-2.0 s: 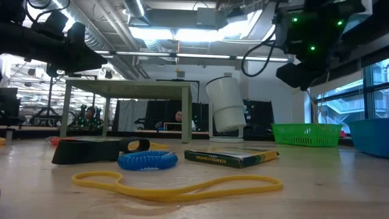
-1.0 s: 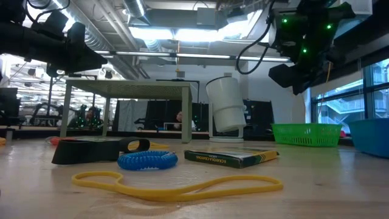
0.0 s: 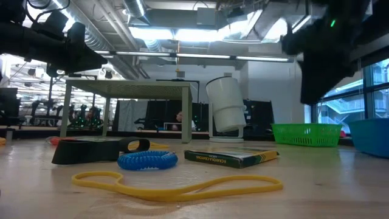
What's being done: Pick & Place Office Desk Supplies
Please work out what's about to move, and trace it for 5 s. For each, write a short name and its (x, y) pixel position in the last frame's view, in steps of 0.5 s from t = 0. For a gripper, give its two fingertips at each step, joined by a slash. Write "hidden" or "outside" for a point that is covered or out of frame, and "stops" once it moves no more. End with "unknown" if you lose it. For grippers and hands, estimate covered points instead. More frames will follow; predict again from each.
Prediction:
robot's right gripper: (303, 103)/(309, 105) (254, 64)/(254, 78) (199, 103)/(195, 107) (146, 137)/(138, 136) (165, 177)/(158, 167) (161, 172)/(160, 171) (138, 67)/(139, 67) outside outside outside outside

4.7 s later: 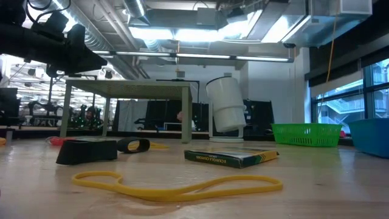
robot's left gripper: (102, 67)/(107, 63) (102, 67)/(107, 63) (102, 67)/(107, 63) (102, 67)/(107, 63) (102, 67)/(107, 63) (103, 66)/(108, 62) (114, 47)/(115, 38) (142, 35)/(143, 24) (177, 50)/(176, 40) (150, 107)/(153, 104) (138, 147)/(140, 154)
robot's right gripper: outside outside outside outside outside outside outside outside outside outside/(372, 52) outside/(367, 50)

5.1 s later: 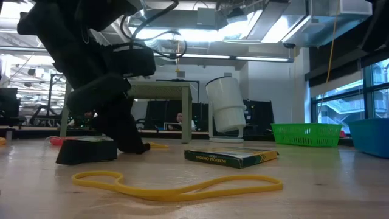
small black elastic loop: (134, 145) (134, 145) (132, 145) (128, 143) (123, 140) hidden hidden hidden hidden hidden hidden
robot's left gripper: (139, 148)/(141, 154) (134, 149)/(135, 155) (131, 147)/(131, 157) (116, 146)/(115, 154) (122, 147)/(122, 147) (212, 45)/(212, 45) outside outside outside stops
robot's right gripper: outside/(365, 50) (381, 43)/(359, 47) (381, 43)/(359, 47) (381, 42)/(359, 47) (366, 37)/(349, 42) (316, 33)/(312, 38) outside outside outside outside outside

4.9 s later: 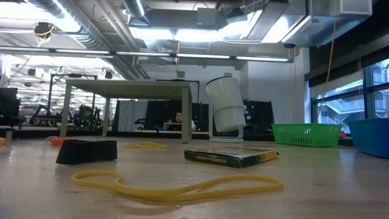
small black elastic loop: hidden hidden hidden hidden (294, 60) (298, 82) (302, 105) (302, 116) (300, 120) (298, 123) hidden
robot's left gripper: outside outside outside outside outside outside outside outside (207, 10)/(212, 2) (162, 40)/(158, 27) outside
robot's right gripper: outside outside outside (254, 8)/(253, 10) (312, 65)/(311, 65) (302, 78)/(302, 78) (304, 113)/(305, 113) (303, 117)/(304, 117) (299, 117)/(300, 117) (295, 117)/(304, 114) (294, 116)/(305, 113)

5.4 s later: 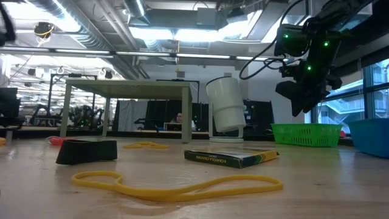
long thin yellow rubber band: hidden hidden hidden hidden hidden (205, 26) (210, 31) (210, 37) (201, 41) (203, 41) (206, 73)
robot's left gripper: outside outside outside (56, 83)/(55, 83) outside outside outside outside outside outside outside
robot's right gripper: (294, 116)/(304, 113) (286, 113)/(296, 111) (285, 113)/(295, 111) (280, 112)/(290, 111) (238, 75)/(242, 83) (222, 8)/(215, 26) (201, 12)/(195, 31) (194, 13)/(191, 33) (194, 16)/(192, 29) (193, 24)/(193, 25) (194, 47)/(194, 48)

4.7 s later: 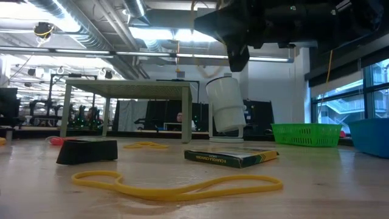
long thin yellow rubber band: (208, 40) (205, 94) (260, 97) (288, 93) (296, 99) (299, 109) (303, 114) (305, 115) (303, 118) (300, 120) hidden
robot's right gripper: (193, 27)/(193, 27) (199, 61)/(199, 61) (245, 73)/(245, 73) (281, 73)/(281, 73) (288, 80)/(288, 80) (295, 97)/(295, 97) (302, 99)/(302, 99) (305, 97)/(305, 97) (304, 105)/(306, 104) (301, 111)/(309, 107) (297, 113)/(308, 109)

